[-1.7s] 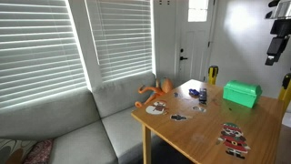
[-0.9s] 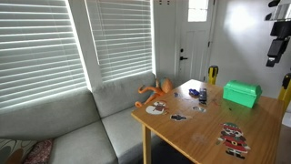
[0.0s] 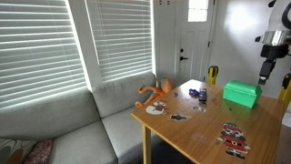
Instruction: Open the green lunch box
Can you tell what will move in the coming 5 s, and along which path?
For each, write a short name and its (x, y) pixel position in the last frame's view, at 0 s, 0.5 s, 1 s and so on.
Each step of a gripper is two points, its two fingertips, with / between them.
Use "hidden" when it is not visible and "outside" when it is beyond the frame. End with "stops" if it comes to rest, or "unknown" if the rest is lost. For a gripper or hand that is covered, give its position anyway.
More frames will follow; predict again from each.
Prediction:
green lunch box: (242, 93) (240, 93) (239, 93) (238, 93) (236, 92) (235, 92) (234, 91) (234, 91) stops
gripper: (265, 79)/(262, 84) (261, 85)/(257, 90) (256, 88)/(252, 92) (253, 88)/(247, 92) (250, 87)/(244, 91) (248, 87)/(242, 90) (246, 86)/(242, 90) (247, 83)/(244, 89) (248, 82)/(246, 88) stops

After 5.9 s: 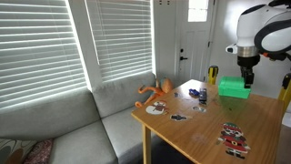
green lunch box: (235, 87) (229, 89) (229, 89) (231, 91) (233, 92) stops
gripper: (244, 78)/(247, 87) (238, 80)/(240, 88) (240, 82)/(241, 89) (244, 84)/(243, 90) (245, 85)/(245, 91) (246, 83)/(245, 89) (254, 81)/(254, 83) (256, 79)/(257, 81) (255, 82)/(255, 82) (252, 85)/(251, 84) (247, 89)/(246, 86)

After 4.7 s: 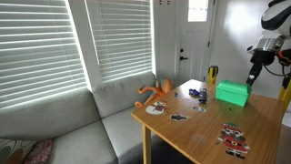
gripper: (250, 86)/(249, 84) (245, 89)/(243, 86) (240, 89)/(238, 87) (239, 89)/(237, 87) (239, 87)/(237, 87) (237, 86)/(235, 87) (236, 86)/(236, 87) (236, 84)/(236, 87) (233, 83)/(233, 86) (232, 84)/(232, 87) (230, 84)/(231, 87)

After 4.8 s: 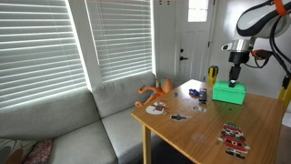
green lunch box: (229, 92) (228, 92) (227, 91) (226, 90) (225, 88) (225, 88) (224, 87) (226, 87) (229, 87) (237, 87) (241, 86)
gripper: (231, 84)/(232, 87) (229, 84)/(231, 87) (227, 80)/(229, 85) (225, 78)/(228, 85) (225, 78)/(228, 85) (224, 75)/(229, 83) (224, 75)/(228, 84) (226, 75)/(228, 84) (229, 74)/(229, 84) (239, 74)/(239, 85) (241, 74)/(241, 84)

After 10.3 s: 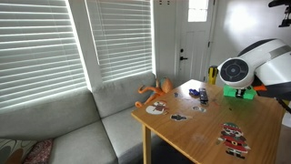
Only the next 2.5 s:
gripper: (244, 74)/(241, 91) (246, 79)/(242, 96) (245, 82)/(240, 99) (241, 74)/(232, 89) (245, 58)/(234, 71) (249, 53)/(238, 65)

